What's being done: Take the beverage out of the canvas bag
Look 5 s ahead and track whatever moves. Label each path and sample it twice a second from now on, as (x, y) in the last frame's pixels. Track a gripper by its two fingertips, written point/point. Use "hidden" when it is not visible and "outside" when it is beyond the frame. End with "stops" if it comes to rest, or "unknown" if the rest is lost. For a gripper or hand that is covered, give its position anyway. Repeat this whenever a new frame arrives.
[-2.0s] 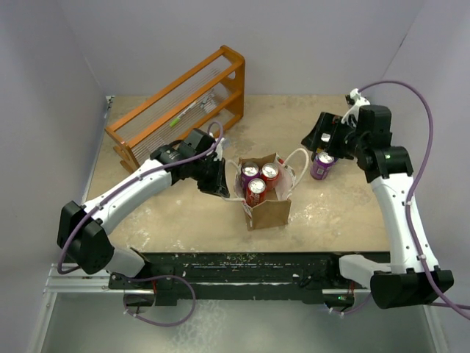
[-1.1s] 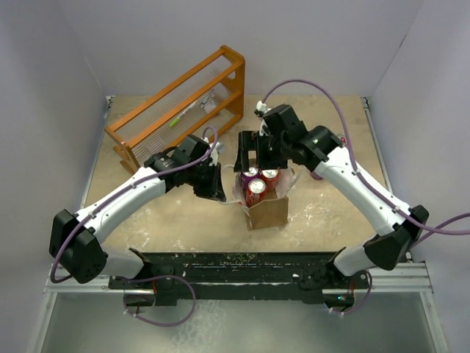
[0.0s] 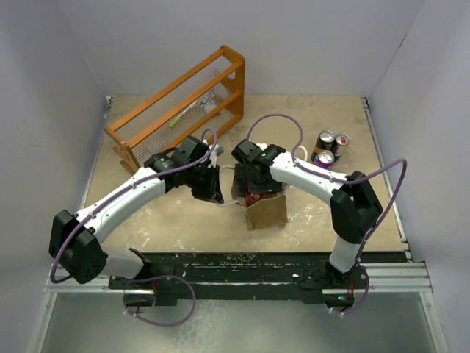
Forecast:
red cola can: (256, 192) (256, 192) (257, 190) (258, 186) hidden hidden hidden (356, 168) (352, 167) (348, 165) (344, 166)
robot's right gripper: (246, 195)/(272, 192) (247, 193)/(265, 191) (249, 190)/(267, 188) (251, 184)/(269, 181) (259, 162)/(279, 160) (283, 131)/(306, 128) (340, 112)/(362, 116) (357, 154)/(376, 164) (346, 161)/(363, 168) (342, 158)/(359, 164) (338, 159)/(354, 165)

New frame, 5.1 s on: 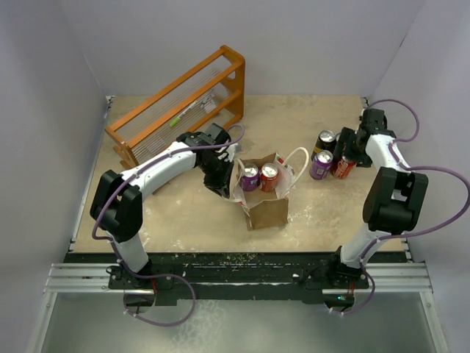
robot's right gripper: (335, 158)/(356, 165) (341, 153)/(366, 162) (320, 170)/(340, 183) (265, 137)/(288, 138) (249, 169)/(274, 162) (257, 179)/(280, 170) (259, 181)/(280, 172) (258, 180)/(277, 170) (256, 180)/(274, 164) (259, 176)/(272, 165) (260, 173)/(273, 162)

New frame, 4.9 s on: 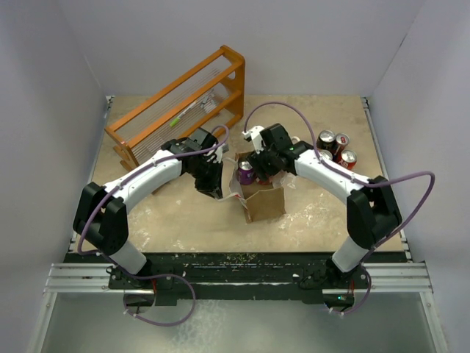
orange-red soda can: (264, 171) (259, 173) (244, 172) (260, 125) (303, 118) hidden hidden (315, 179) stops
robot's right gripper: (260, 175)/(273, 164) (251, 172)/(267, 165) (238, 165)/(253, 163) (250, 119)/(268, 116) (316, 131)/(339, 135) (314, 174)/(332, 182) (310, 177)/(326, 186) (308, 177)/(324, 185) (305, 173)/(327, 183) (299, 169)/(324, 178) (299, 150)/(326, 157)

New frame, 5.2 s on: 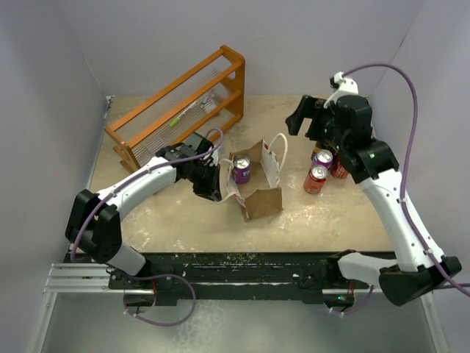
purple Fanta can: (241, 169) (241, 169) (241, 169) (241, 169) (241, 169) (241, 169) (241, 169) (242, 168) (245, 167) (246, 159) (263, 145)
robot's right gripper: (287, 120)/(315, 123) (222, 145)/(245, 136) (219, 168)/(241, 155) (229, 170)/(250, 155) (234, 182)/(254, 167) (235, 179)/(255, 166) (234, 177)/(253, 165) (236, 174)/(250, 165) (239, 173)/(254, 163) (241, 163)/(257, 154) (259, 148)/(278, 138)

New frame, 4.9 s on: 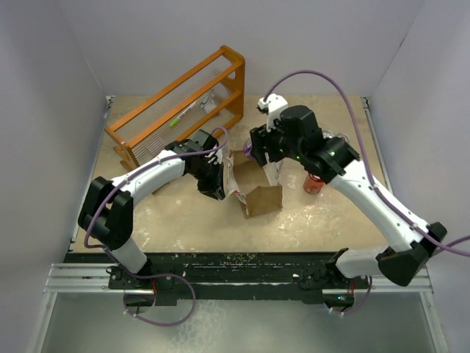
purple Fanta can: (254, 148) (299, 132) hidden hidden (346, 181) stops
robot's left gripper: (224, 200)/(225, 200) (222, 202)/(223, 202) (222, 202)/(223, 202) (222, 203)/(223, 203) (222, 204)/(223, 204) (222, 203)/(223, 203) (221, 200)/(228, 200) (214, 192)/(234, 192) (207, 146)/(231, 149) (147, 95)/(181, 100) (73, 110)/(113, 108)
robot's right gripper: (252, 151)/(270, 141) (292, 138)/(315, 133) (343, 137)/(364, 144) (348, 179)/(364, 190) (338, 176)/(353, 186) (337, 177)/(353, 186) (334, 170)/(357, 183) (346, 156)/(371, 173) (308, 106)/(337, 115) (336, 91)/(373, 95) (360, 113)/(397, 121)

